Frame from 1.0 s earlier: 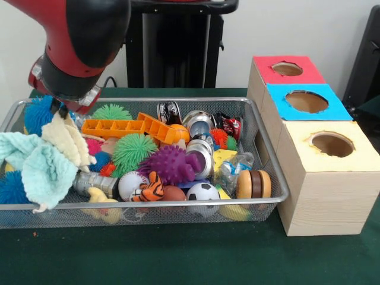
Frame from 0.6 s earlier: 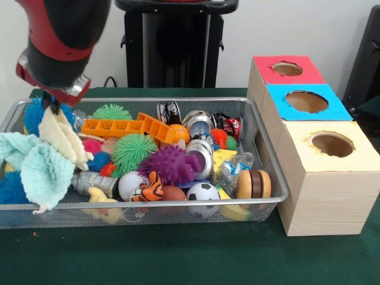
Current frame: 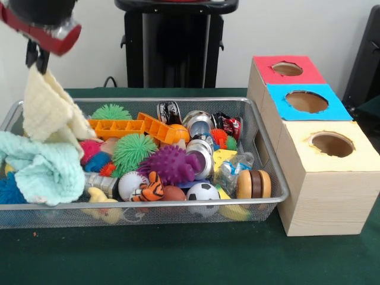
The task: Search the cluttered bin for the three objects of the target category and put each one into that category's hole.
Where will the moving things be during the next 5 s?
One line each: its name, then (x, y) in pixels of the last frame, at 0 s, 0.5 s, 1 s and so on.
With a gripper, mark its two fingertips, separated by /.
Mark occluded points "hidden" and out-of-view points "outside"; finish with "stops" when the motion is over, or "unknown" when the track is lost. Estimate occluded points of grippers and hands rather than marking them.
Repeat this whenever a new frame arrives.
cream cloth: (56, 121) (80, 105) (137, 95) (185, 110) (186, 176) stops
gripper: (30, 70)/(30, 70) (56, 19)/(56, 19) (131, 8)/(131, 8) (185, 5)/(180, 4) (210, 7)/outside (138, 17)/(109, 5) (23, 50)/outside (18, 103)/outside (51, 141)/(25, 133) (55, 167)/(29, 161) (46, 171)/(44, 170)

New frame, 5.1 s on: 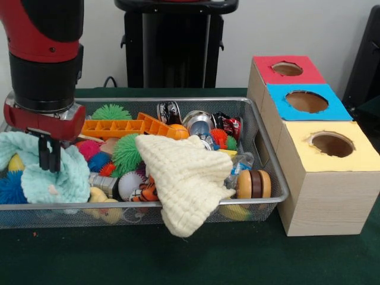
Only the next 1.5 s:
gripper: (47, 171)/(43, 170) (46, 167)/(46, 167) (72, 140)/(44, 134) (67, 146)/(40, 140)

